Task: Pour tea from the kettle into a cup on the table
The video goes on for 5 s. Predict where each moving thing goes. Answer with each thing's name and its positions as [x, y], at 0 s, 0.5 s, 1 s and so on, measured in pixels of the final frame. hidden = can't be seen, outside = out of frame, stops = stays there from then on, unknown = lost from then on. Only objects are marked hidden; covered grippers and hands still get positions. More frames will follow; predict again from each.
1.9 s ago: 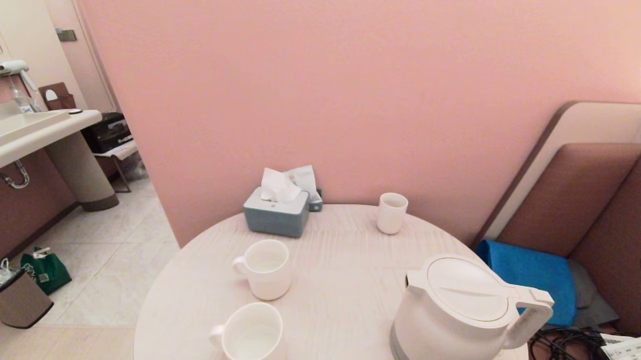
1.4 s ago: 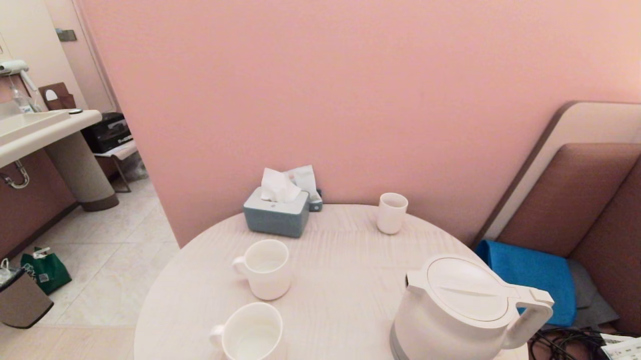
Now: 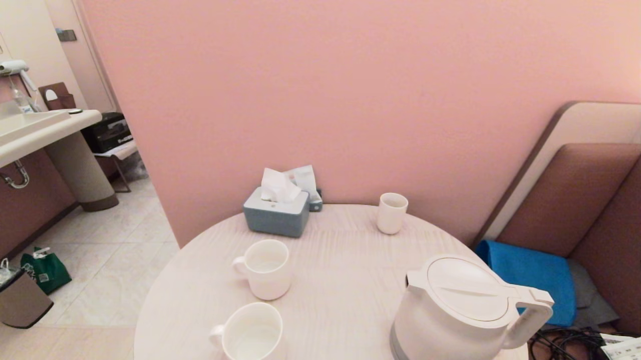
robot's right gripper: outside outside outside outside [569, 348] [562, 346] [578, 347] [564, 346] [548, 330] [542, 322] [544, 332]

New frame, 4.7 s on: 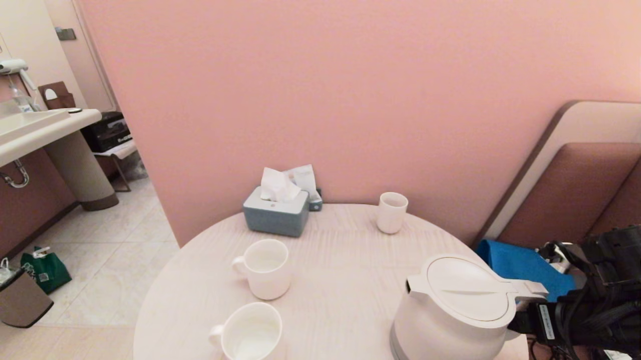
white electric kettle: [458, 313] [458, 313] [458, 313] [458, 313] [458, 313] [458, 313] [461, 312] [464, 312] [468, 311] [474, 308] [479, 305]
robot's right gripper: [539, 323] [547, 328] [538, 321] [536, 314] [537, 310] [534, 308] [533, 300] [533, 296] [536, 291] [543, 291] [549, 284]

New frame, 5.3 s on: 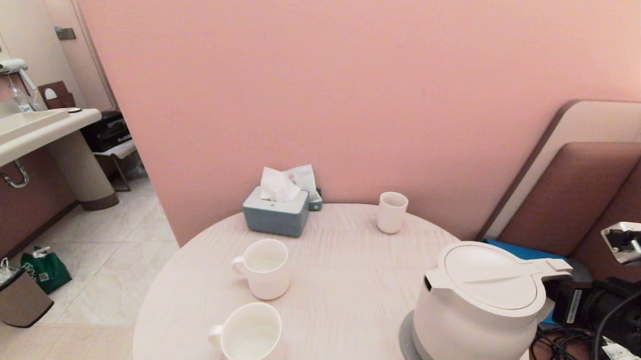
white electric kettle: [481, 304] [481, 304] [482, 297] [483, 293] [478, 279] [440, 255] [407, 251] [380, 241] [355, 240] [343, 239] [332, 242]
robot's right gripper: [550, 283] [551, 282] [552, 273] [554, 266] [551, 246] [510, 220] [475, 215] [447, 204] [420, 202] [404, 199] [389, 199]

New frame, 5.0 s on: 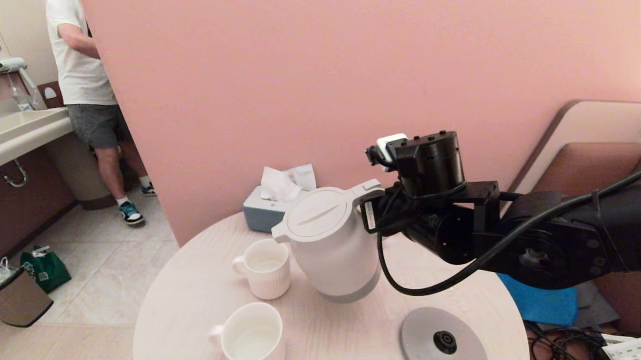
white electric kettle: [332, 242] [328, 241] [326, 240] [328, 234] [330, 230] [328, 227] [325, 222] [324, 222] [319, 223] stops
robot's right gripper: [389, 199] [381, 199] [375, 194] [372, 190] [366, 183] [362, 180] [357, 173] [351, 172] [345, 172] [341, 176] [340, 175]

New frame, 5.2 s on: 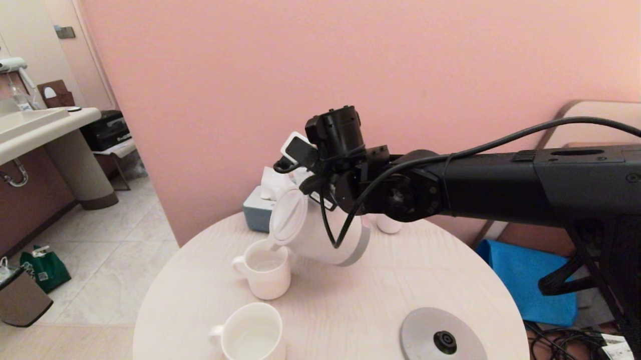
white electric kettle: [319, 224] [318, 222] [318, 226] [319, 225] [319, 225] [319, 224] [320, 224] [322, 223] [323, 231] [324, 245] [325, 258]
robot's right gripper: [339, 174] [338, 172] [337, 175] [338, 175] [338, 175] [337, 175] [341, 174] [353, 174] [370, 183] [361, 192] [355, 198]

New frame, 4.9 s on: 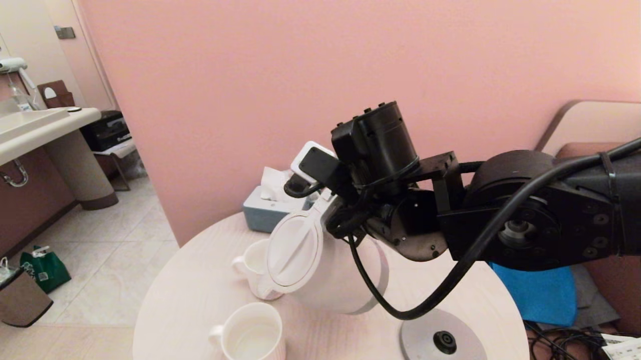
white electric kettle: [325, 257] [320, 261] [315, 265] [315, 270] [317, 276] [318, 275] [319, 273] [321, 274] [322, 275] [320, 272] [319, 269]
robot's right gripper: [355, 197] [347, 198] [339, 200] [334, 203] [335, 209] [333, 208] [333, 207] [334, 207] [333, 208] [332, 206] [331, 203]

